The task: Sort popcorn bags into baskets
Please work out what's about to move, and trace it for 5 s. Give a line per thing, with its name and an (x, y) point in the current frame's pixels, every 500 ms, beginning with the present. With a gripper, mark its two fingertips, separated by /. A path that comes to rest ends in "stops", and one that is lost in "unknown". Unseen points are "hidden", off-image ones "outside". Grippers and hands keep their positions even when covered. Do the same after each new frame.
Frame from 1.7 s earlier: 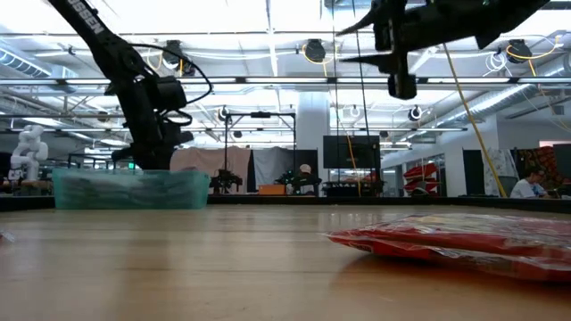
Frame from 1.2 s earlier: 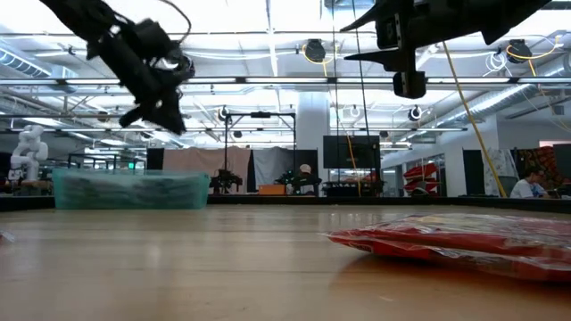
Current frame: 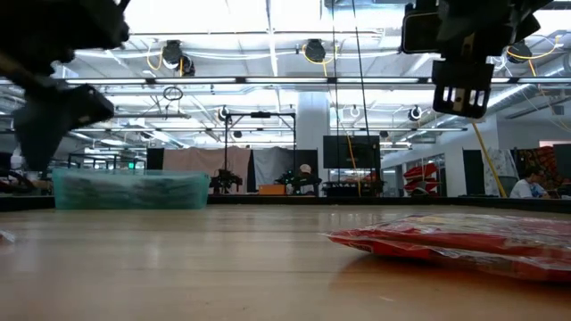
red popcorn bag: (2, 237) (5, 235) (9, 232) (89, 207) (120, 216) (126, 216) (141, 211) (172, 176) (226, 111) (247, 69) (257, 48)
robot's left gripper: (41, 165)/outside outside (9, 233)/(5, 233) (200, 148)/(200, 148) (122, 163)/(122, 161) (64, 220)/(63, 217) (91, 220)/(91, 219) (95, 204)/(95, 202) (187, 78)/(188, 74) (203, 73)/(210, 54) (203, 64)/(212, 41)
robot's right gripper: (442, 44)/(439, 76) (463, 34)/(456, 69) (441, 41)/(437, 74) (383, 91)/(391, 113) (319, 109)/(330, 138) (231, 148)/(253, 185) (210, 183)/(235, 221) (218, 183)/(219, 185) (256, 94)/(257, 95) (282, 30)/(282, 30) (282, 32)/(282, 31)

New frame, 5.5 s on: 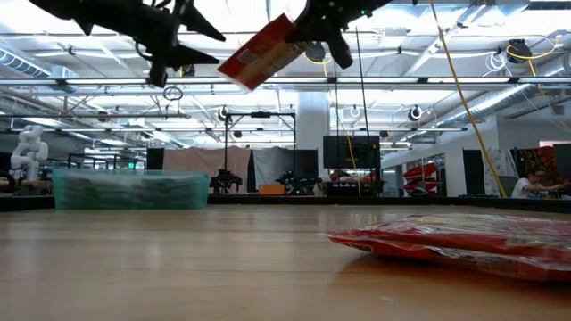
red popcorn bag: (264, 52) (259, 61) (250, 64) (242, 67) (206, 64) (174, 91) (181, 103) (172, 100) (139, 98) (129, 123) (118, 132)
robot's left gripper: (218, 61)/(224, 40) (245, 76)/(248, 55) (249, 61)/(249, 60) (235, 68)/(235, 66) (202, 65)/(203, 62) (173, 86)/(174, 83) (179, 97)/(180, 95) (174, 100)/(175, 97) (148, 96)/(149, 93) (131, 111)/(133, 109) (118, 121)/(121, 120)
robot's right gripper: (285, 38)/(284, 37) (275, 52)/(275, 51) (268, 51)/(268, 44) (265, 59)/(267, 53) (272, 69)/(275, 71) (300, 71)/(304, 78) (325, 63)/(329, 72) (326, 60)/(329, 69) (323, 59)/(326, 67) stops

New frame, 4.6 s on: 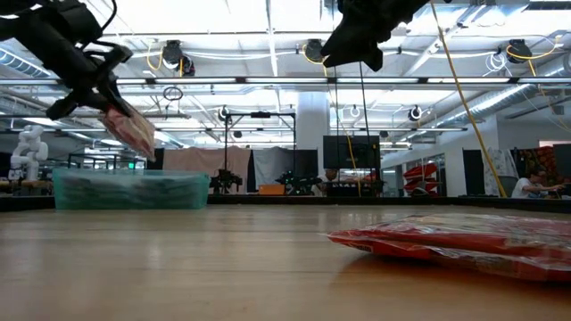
red popcorn bag: (128, 129) (116, 133) (114, 148) (113, 164) (108, 173) (103, 179) stops
robot's left gripper: (129, 117)/(131, 115) (117, 122)/(119, 121) (107, 136)/(109, 135) (95, 146)/(108, 141) (89, 135)/(109, 128) (136, 131)/(139, 129) (128, 172)/(129, 171) (109, 176)/(109, 176) (137, 135)/(138, 134) (152, 86)/(152, 83) (188, 52)/(188, 48)
robot's right gripper: (322, 56)/(325, 65) (322, 55)/(325, 65) (322, 55)/(325, 65) (322, 55)/(325, 65) (322, 54)/(325, 64) (322, 54)/(325, 64) (321, 53)/(325, 64) (321, 52)/(325, 63) (327, 52)/(333, 66) (450, 70)/(467, 88) (506, 130)/(549, 171)

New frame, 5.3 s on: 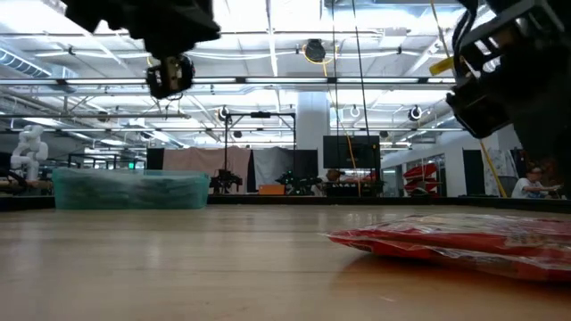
red popcorn bag: (471, 245) (471, 245) (460, 238) (447, 222) (428, 172) (408, 122) (378, 87) (349, 75) (321, 54) (284, 31) hidden
robot's left gripper: (211, 39)/(211, 34) (327, 88)/(327, 82) (352, 212)/(354, 208) (353, 211)/(355, 208) (335, 99)/(336, 94) (299, 51)/(301, 31) (304, 34)/outside (318, 65)/(328, 34) (313, 41)/(314, 38) outside outside
robot's right gripper: (542, 152)/outside outside (494, 208)/(533, 247) (418, 206)/(427, 217) (399, 184)/(400, 184) (378, 91)/(378, 92) (360, 51)/(360, 51) (341, 46)/(341, 46) (340, 38)/(341, 44) (322, 12)/(327, 33) outside

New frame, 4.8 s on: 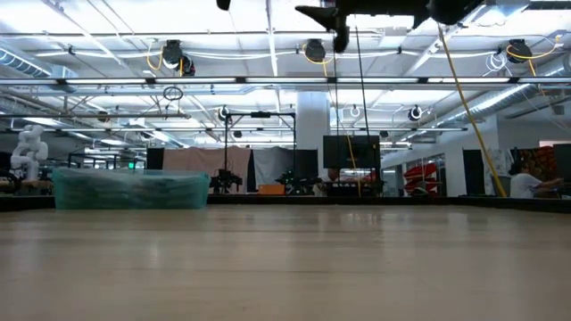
red popcorn bag: hidden hidden (278, 36) (280, 44) (287, 53) (283, 69) (224, 114) (177, 150) (173, 162) (171, 174) (170, 180)
robot's left gripper: outside outside (229, 13)/outside (248, 43)/(253, 17) (284, 64)/(289, 38) (281, 66)/(282, 64) (218, 107)/(219, 105) (172, 144)/(174, 143) (169, 157)/(173, 155) (148, 148)/(171, 137) (167, 98)/(176, 91)
robot's right gripper: outside/(295, 10) outside (296, 20)/(296, 22) (297, 40)/(297, 42) (313, 49)/(312, 51) (317, 59)/(318, 65) (323, 71)/(325, 86) (323, 72)/(325, 86) (323, 73)/(325, 87) (323, 72)/(325, 86) (330, 32)/(329, 39)

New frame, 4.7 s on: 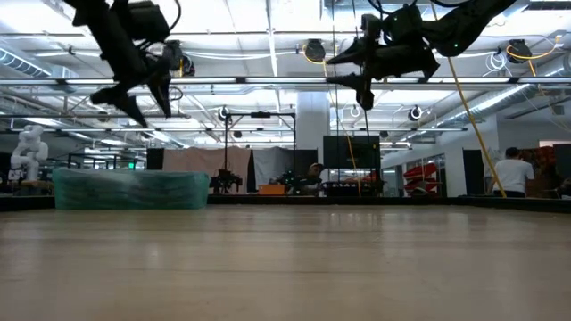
robot's left gripper: (145, 132)/(168, 122) (178, 75)/(180, 73) (180, 50)/(180, 50) (173, 95)/(173, 95) (157, 116)/(157, 116) (143, 113)/(143, 113) (142, 88)/(142, 88) (143, 88)/(143, 88) (142, 88)/(142, 88) (140, 87)/(140, 87) (142, 82)/(141, 81)
robot's right gripper: (325, 65)/(325, 80) (332, 21)/(332, 22) (339, 31)/(339, 31) (359, 92)/(359, 92) (400, 129)/(400, 129) (414, 126)/(414, 126) (426, 104)/(426, 104) (436, 102)/(436, 102) (442, 100)/(442, 100) stops

